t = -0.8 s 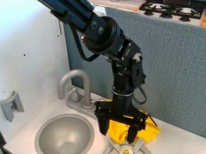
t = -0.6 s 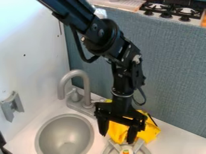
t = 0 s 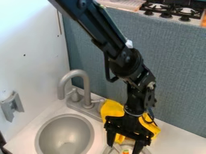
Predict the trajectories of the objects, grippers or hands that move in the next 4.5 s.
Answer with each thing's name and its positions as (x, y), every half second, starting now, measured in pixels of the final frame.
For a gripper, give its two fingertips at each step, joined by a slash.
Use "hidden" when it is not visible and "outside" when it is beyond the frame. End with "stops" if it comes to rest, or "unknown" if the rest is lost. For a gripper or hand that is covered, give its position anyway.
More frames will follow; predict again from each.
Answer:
black robot gripper: (110, 146)/(135, 153) (114, 153)/(139, 153) (115, 153)/(136, 153) (116, 153)/(133, 153) outside outside outside outside outside outside

